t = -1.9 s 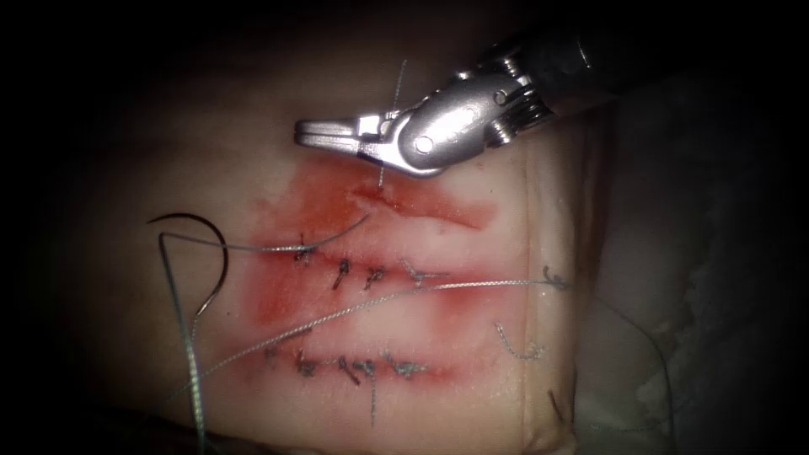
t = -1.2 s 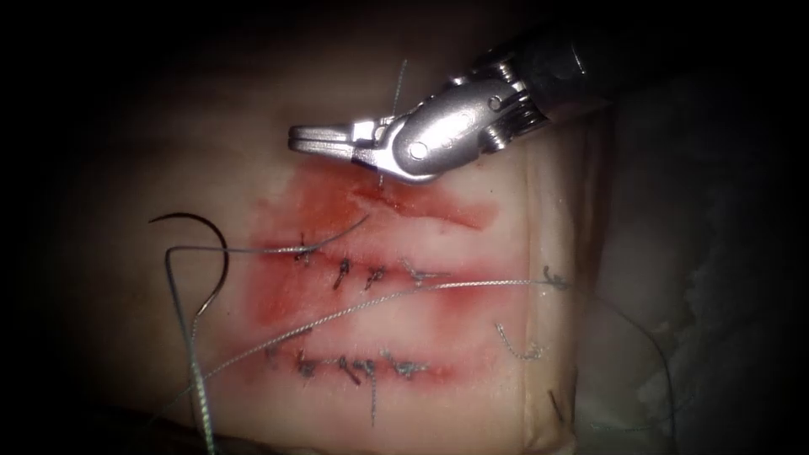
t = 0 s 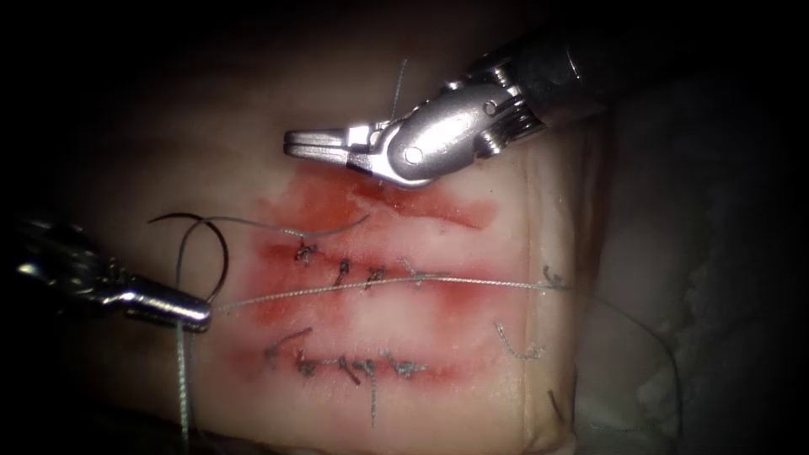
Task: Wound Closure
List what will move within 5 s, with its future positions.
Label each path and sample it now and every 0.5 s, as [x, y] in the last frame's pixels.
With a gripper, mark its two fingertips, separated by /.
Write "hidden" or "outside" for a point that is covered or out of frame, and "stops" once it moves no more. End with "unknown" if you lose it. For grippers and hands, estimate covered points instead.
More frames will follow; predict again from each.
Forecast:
grey suture thread: [344, 286] [341, 255] [352, 237] [347, 252] [353, 245] [358, 237] [364, 235] [369, 238] stops
left gripper: [209, 313]/[206, 325] [198, 305]/[193, 312] [179, 257]/[174, 263] [147, 287]/[142, 294] [194, 239]/[188, 244] [240, 190]/[234, 195] [267, 182]/[261, 187] [280, 202]/[275, 207] [300, 233]/[295, 239] [320, 245]/[315, 250] [314, 235]/[309, 240]
right gripper: [284, 136]/[284, 149] [286, 131]/[286, 144] [300, 166]/[300, 206] [295, 153]/[298, 221] [287, 181]/[290, 227] [279, 208]/[281, 234] [281, 214]/[283, 230] [290, 205]/[291, 218] [294, 179]/[294, 199] [297, 150]/[293, 176] [297, 168]/[296, 204]

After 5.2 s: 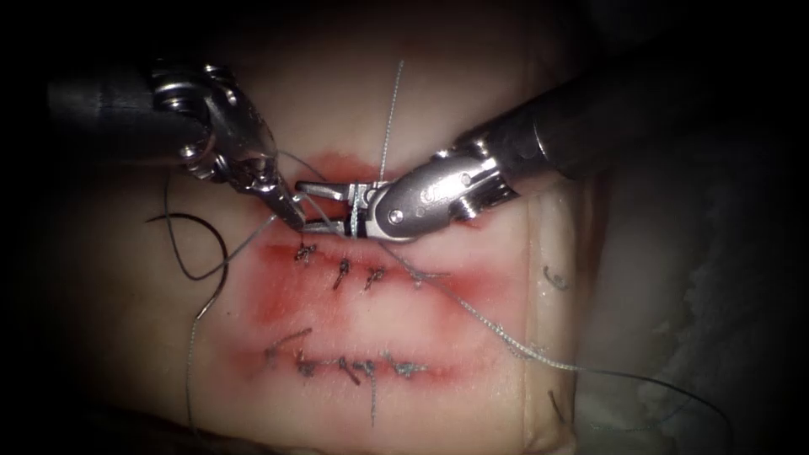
left gripper: [305, 225]/[300, 230] [288, 181]/[283, 186] [297, 209]/[292, 212] [304, 222]/[299, 226] [313, 238]/[308, 242] [334, 242]/[329, 247] [361, 243]/[356, 248] [371, 241]/[366, 246] [372, 229]/[367, 234] [375, 222]/[370, 227] [378, 222]/[373, 227]
right gripper: [296, 187]/[298, 229] [273, 226]/[283, 269] [278, 205]/[288, 250] [294, 196]/[295, 207] [301, 165]/[300, 175] [311, 145]/[307, 156] [331, 138]/[318, 156] [360, 129]/[332, 163] [386, 125]/[349, 158] [405, 121]/[359, 148] [407, 118]/[369, 133]

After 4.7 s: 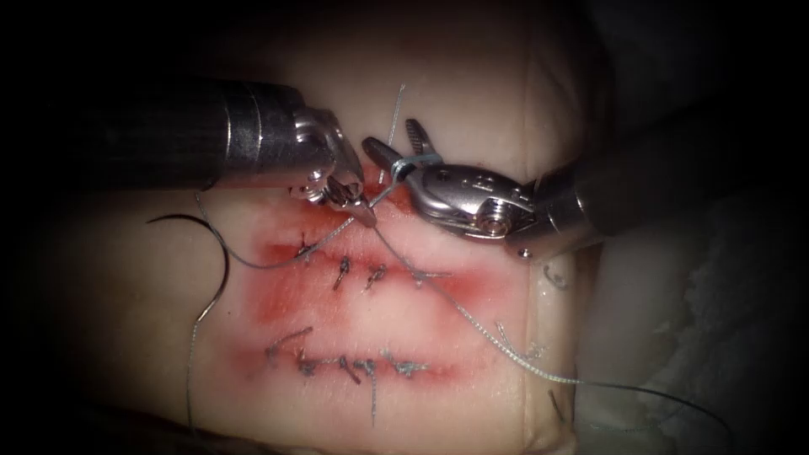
grey suture thread: [383, 243] [386, 243] [386, 243] [386, 243] [377, 233] [368, 222] [363, 216] [362, 216] [366, 220] [369, 225] [372, 227]
left gripper: [377, 222]/[372, 227] [379, 222]/[374, 227] [381, 225]/[376, 230] [373, 225]/[368, 230] [365, 160]/[360, 165] [357, 85]/[352, 91] [370, 49]/[365, 54] [391, 40]/[386, 45] outside outside outside
right gripper: [410, 120]/[365, 140] [406, 116]/[372, 129] [398, 112]/[382, 119] [395, 111]/[388, 116] [389, 142]/[382, 149] [381, 178]/[375, 187] [375, 212]/[369, 221] [371, 243]/[365, 252] [367, 268]/[361, 277] [364, 293]/[357, 303] [361, 310]/[354, 320]

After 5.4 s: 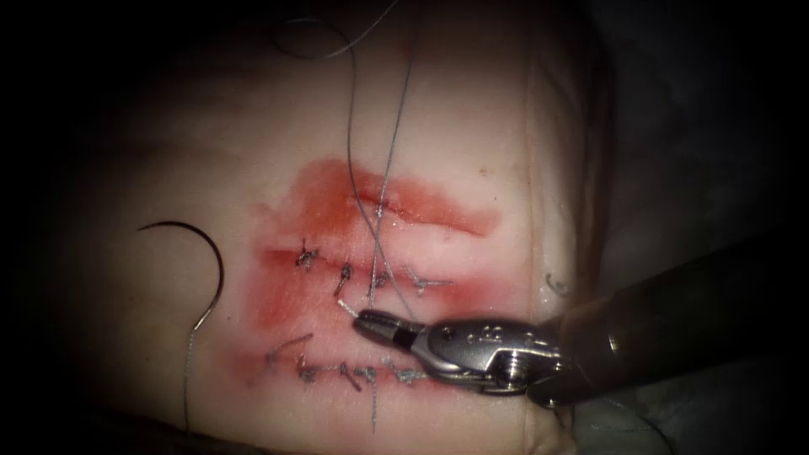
grey suture thread: [372, 227] [374, 227] [367, 233] [354, 244] [352, 258] [354, 269] [350, 264] [350, 263] [350, 263] [351, 267] [352, 271]
left gripper: outside outside outside [310, 85]/[305, 91] [344, 199]/[339, 205] [366, 267]/[361, 273] [341, 249]/[336, 256] [341, 228]/[336, 234] [341, 207]/[336, 212] [352, 222]/[346, 227] [362, 237]/[357, 242]
right gripper: [359, 312]/[353, 322] [375, 301]/[357, 350] [388, 250]/[364, 311] [398, 171]/[373, 226] [358, 145]/[343, 170] [348, 124]/[341, 145] [350, 137]/[342, 169] [348, 157]/[342, 177] [345, 177]/[343, 186] [360, 217]/[365, 227] [374, 257]/[387, 267]

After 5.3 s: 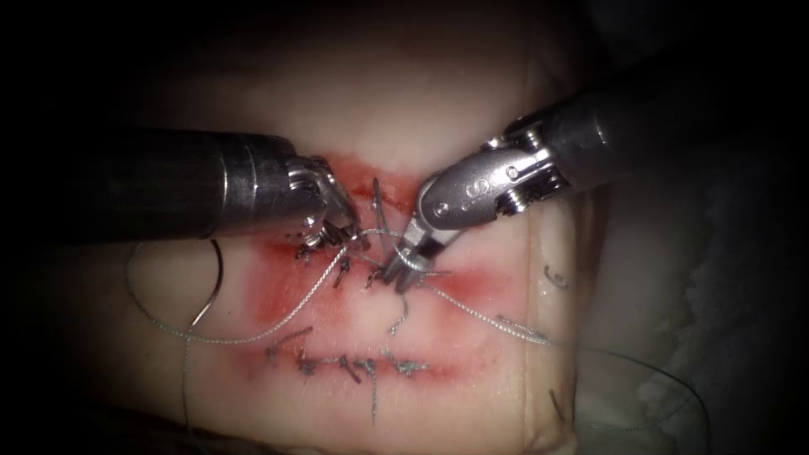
grey suture thread: [353, 273] [353, 273] [353, 272] [353, 271] [356, 266] [358, 262] [357, 260] [355, 258] [356, 257] [356, 254] [354, 249]
curved suture needle: [207, 257] [207, 257] [207, 257] [207, 257] [207, 257] [207, 257] [207, 257] [205, 265] [204, 272] [203, 278] [201, 282]
left gripper: [368, 246]/[363, 252] [365, 244]/[360, 249] [361, 242]/[356, 247] [356, 245]/[351, 250] [340, 267]/[335, 272] [325, 289]/[320, 294] [308, 349]/[303, 354] [305, 377]/[300, 382] [312, 370]/[307, 375] [319, 320]/[314, 325] [327, 240]/[322, 246]
right gripper: [383, 281]/[401, 292] [383, 286]/[406, 297] [383, 291]/[412, 303] [382, 285]/[413, 296] [380, 232]/[400, 241] [378, 178]/[387, 186] [377, 140]/[381, 148] [385, 116]/[386, 125] [386, 116]/[387, 125] [375, 123]/[374, 136] [356, 133]/[354, 154]

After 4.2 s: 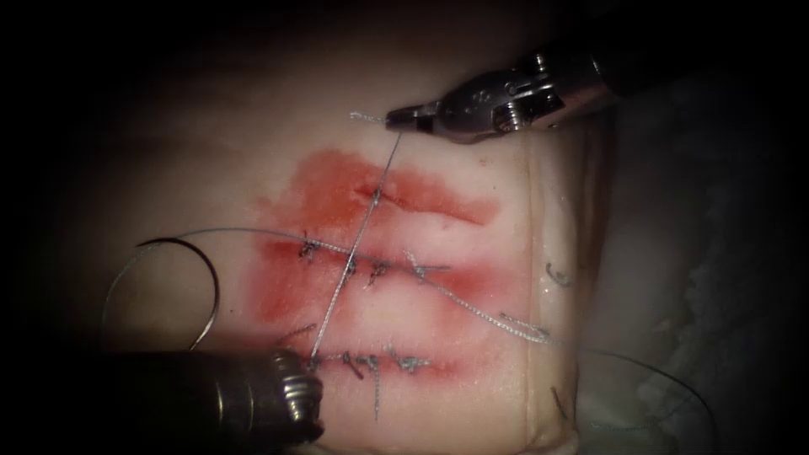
left gripper: [315, 368]/[310, 373] [322, 288]/[317, 294] [330, 209]/[325, 214] [338, 129]/[332, 135] [334, 168]/[329, 174] [364, 202]/[359, 209] [353, 209]/[348, 214] [346, 212]/[341, 217] [346, 210]/[341, 215] [346, 215]/[341, 220] [346, 227]/[341, 233]
right gripper: [387, 116]/[387, 125] [368, 127]/[366, 143] [349, 137]/[346, 161] [330, 148]/[325, 179] [346, 114]/[335, 159] [363, 88]/[319, 126] [371, 113]/[347, 131] [389, 127]/[372, 132] [416, 124]/[380, 129] [418, 122]/[367, 129] [399, 124]/[350, 130]

